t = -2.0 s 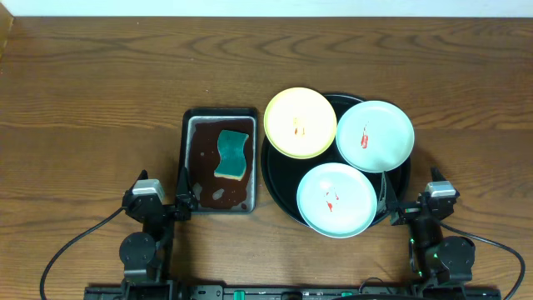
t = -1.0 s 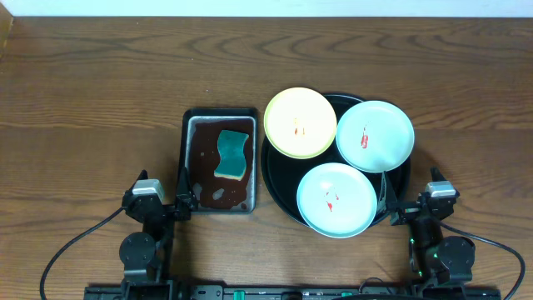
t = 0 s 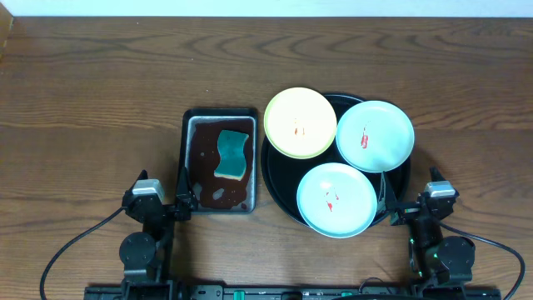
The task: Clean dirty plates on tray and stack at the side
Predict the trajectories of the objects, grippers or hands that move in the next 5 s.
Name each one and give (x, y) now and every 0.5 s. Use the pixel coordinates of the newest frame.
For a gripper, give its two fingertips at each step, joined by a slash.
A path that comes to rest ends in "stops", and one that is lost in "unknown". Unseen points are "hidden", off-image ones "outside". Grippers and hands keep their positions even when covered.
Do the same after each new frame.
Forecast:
robot's left gripper: (151, 165)/(189, 166) (157, 173)/(193, 173) (165, 169)/(200, 166) (168, 163)/(202, 158) (205, 144)/(234, 144) (227, 146)/(248, 147) (237, 149)/(239, 149) (221, 146)/(242, 147) (225, 147)/(245, 147) (236, 150)/(238, 150) (230, 147)/(232, 147)
robot's right gripper: (384, 173)/(429, 169) (381, 175)/(425, 169) (379, 177)/(421, 176) (368, 171)/(407, 171) (366, 170)/(405, 170) (366, 170)/(404, 170) (366, 170)/(404, 170) (366, 170)/(404, 170) (366, 170)/(404, 170) (366, 170)/(405, 170) (364, 173)/(402, 174)

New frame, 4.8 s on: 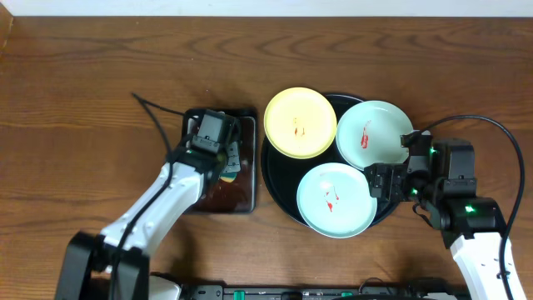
green and yellow sponge: (230, 158) (231, 160) (232, 161) (228, 149) (222, 133) (222, 128) (222, 124) (222, 124) (225, 138) (236, 152) (246, 163)
light blue plate: (336, 200) (336, 200) (336, 200) (334, 195) (331, 188) stops
robot's left gripper: (230, 149)/(232, 149) (231, 151)/(233, 151) (233, 153)/(235, 153) (232, 130)/(234, 130) (225, 124)/(227, 124) (221, 114)/(223, 114) (221, 117)/(223, 117) (221, 117)/(223, 117) (222, 127)/(223, 127) (240, 153)/(242, 154) (251, 153)/(253, 153)
robot's right gripper: (366, 170)/(405, 170) (360, 177)/(397, 179) (362, 187)/(377, 189) (364, 184)/(364, 184) stops

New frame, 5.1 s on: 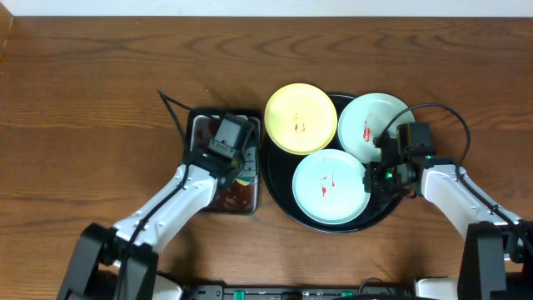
green and yellow sponge: (246, 163) (272, 144) (347, 161) (317, 171) (325, 178) (309, 170) (247, 151) (234, 158) (232, 163) (229, 168) (226, 175)
robot's left gripper: (250, 152)/(252, 152) (277, 139)/(279, 139) (351, 167)/(353, 168) (322, 173)/(324, 174) (337, 167)/(339, 168) (315, 169)/(317, 169) (253, 135)/(255, 135) (232, 147)/(247, 146) (221, 164)/(245, 161) (216, 171)/(243, 168) (219, 179)/(237, 176)

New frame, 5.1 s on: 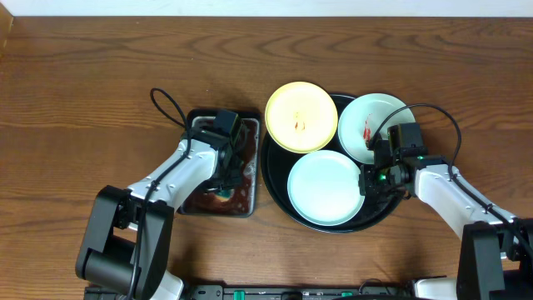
green and yellow sponge: (225, 177) (225, 176) (225, 176) (230, 169) stops
robot's left gripper: (226, 180)/(231, 179) (217, 173)/(245, 169) (220, 164)/(248, 159) (233, 159)/(235, 158) (214, 158)/(242, 154) (212, 169)/(243, 166) (215, 175)/(245, 172) (229, 174)/(232, 174) (217, 165)/(245, 162) (218, 161)/(246, 157) (233, 160)/(234, 159)

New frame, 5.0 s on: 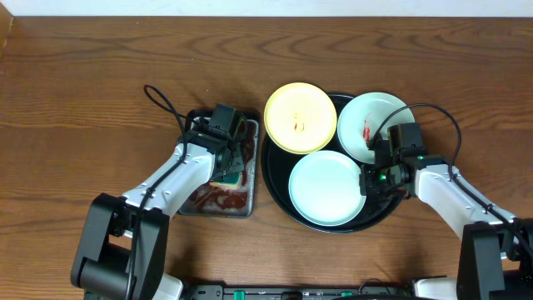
light blue plate: (327, 187) (327, 187) (331, 175) (334, 162) (331, 149) (346, 142) (384, 142) (440, 149) (463, 152) stops
robot's right gripper: (362, 184)/(362, 184) (362, 184)/(362, 184) (385, 159)/(385, 159) (377, 149)/(377, 149) (359, 140)/(359, 140) (365, 135)/(365, 135) (431, 139)/(431, 139) (495, 181)/(495, 181) (485, 158)/(491, 177) (411, 128)/(431, 136) (403, 131)/(415, 133)

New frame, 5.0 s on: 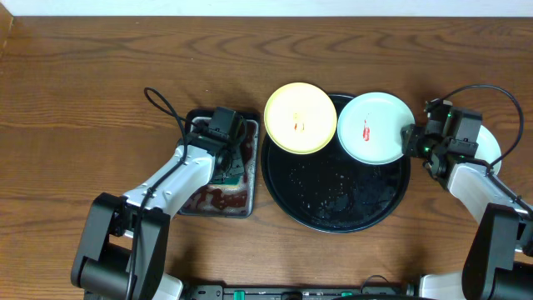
green and yellow sponge: (229, 166) (229, 166) (229, 166) (229, 166) (229, 165) (226, 167) (229, 167) (238, 165) (245, 161) (245, 156) (234, 142)
light blue plate: (376, 128) (372, 141) (366, 158) (348, 175) stops
robot's left gripper: (223, 164)/(244, 160) (223, 164)/(244, 160) (222, 164)/(244, 160) (225, 162)/(242, 159) (229, 160)/(238, 159) (221, 157)/(244, 155) (233, 161)/(235, 161) (245, 161)/(247, 160) (257, 156)/(259, 156) (254, 151)/(256, 151) (237, 135)/(239, 135)
robot's right gripper: (403, 131)/(415, 133) (410, 142)/(410, 142) (402, 165)/(402, 165) (384, 174)/(384, 174) stops

